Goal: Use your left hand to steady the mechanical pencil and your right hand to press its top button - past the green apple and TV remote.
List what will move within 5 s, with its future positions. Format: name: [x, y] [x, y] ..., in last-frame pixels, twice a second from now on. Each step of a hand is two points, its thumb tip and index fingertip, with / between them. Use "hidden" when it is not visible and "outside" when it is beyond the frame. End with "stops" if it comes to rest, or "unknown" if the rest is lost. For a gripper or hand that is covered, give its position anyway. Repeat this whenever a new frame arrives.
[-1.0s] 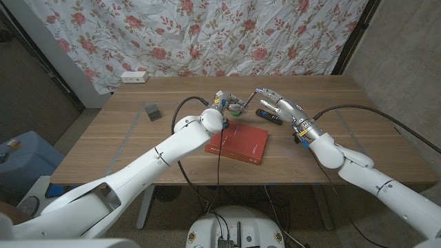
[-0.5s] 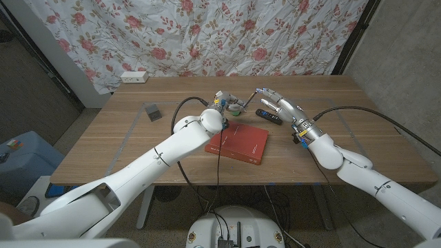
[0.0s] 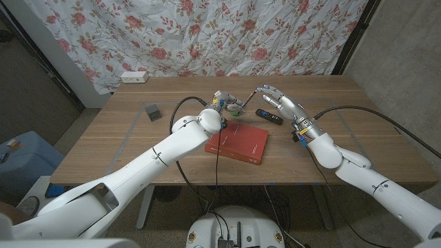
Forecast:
dark mechanical pencil: [247, 102] [245, 102] [243, 102] [240, 103] [236, 105] [231, 108] [226, 110] [222, 113] [217, 116] [214, 121] [213, 122]
left robot hand: [245, 111]/[245, 105] [243, 110]/[243, 105] [240, 110]/[241, 104] [236, 111]/[237, 106] [230, 113]/[232, 107] [224, 115]/[226, 109] [218, 116]/[221, 111] [214, 119]/[217, 113] [209, 121]/[213, 116] [206, 124]/[210, 120] [205, 125]/[209, 121]
right robot hand: [263, 96]/[257, 89] [266, 91]/[260, 84] [269, 86]/[263, 80] [271, 85]/[264, 79] [272, 87]/[266, 79] [273, 90]/[269, 79] [275, 94]/[274, 81] [276, 96]/[278, 83] [278, 99]/[282, 85] [281, 101]/[285, 88] [283, 104]/[288, 92]

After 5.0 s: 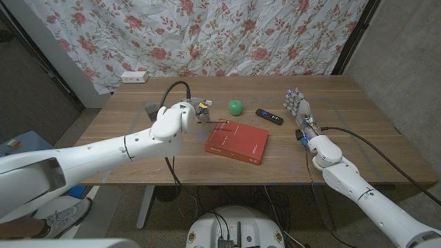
left robot hand: [205, 125]/[209, 121] [206, 127]/[210, 123] [207, 129]/[211, 125] [208, 130]/[212, 126] [208, 131]/[212, 127] [207, 131]/[211, 127] [206, 132]/[211, 129] [205, 132]/[210, 132] [206, 130]/[210, 133] [210, 127]/[207, 121] [212, 122]/[206, 112]

